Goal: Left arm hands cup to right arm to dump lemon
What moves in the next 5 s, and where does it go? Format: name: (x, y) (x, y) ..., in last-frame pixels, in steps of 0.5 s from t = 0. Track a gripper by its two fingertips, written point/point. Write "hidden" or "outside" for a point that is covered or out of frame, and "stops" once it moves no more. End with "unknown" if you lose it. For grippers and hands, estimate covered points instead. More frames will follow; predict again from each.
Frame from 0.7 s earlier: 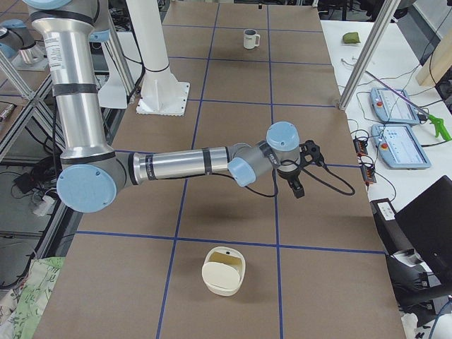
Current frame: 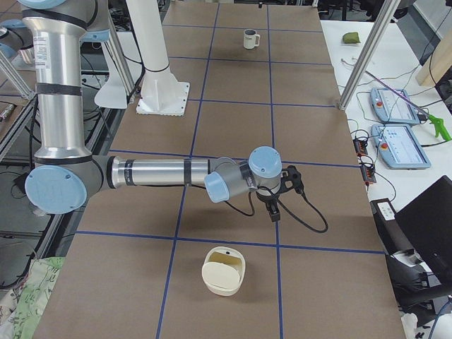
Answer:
robot's right gripper: (259, 200)/(267, 223) (244, 214)/(252, 237) (246, 215)/(254, 238) (249, 211)/(256, 235) (252, 196)/(254, 220) (255, 192)/(254, 215) (252, 189)/(251, 212) (252, 189)/(251, 212) (254, 187)/(253, 209) (254, 182)/(254, 205) (255, 182)/(255, 205)

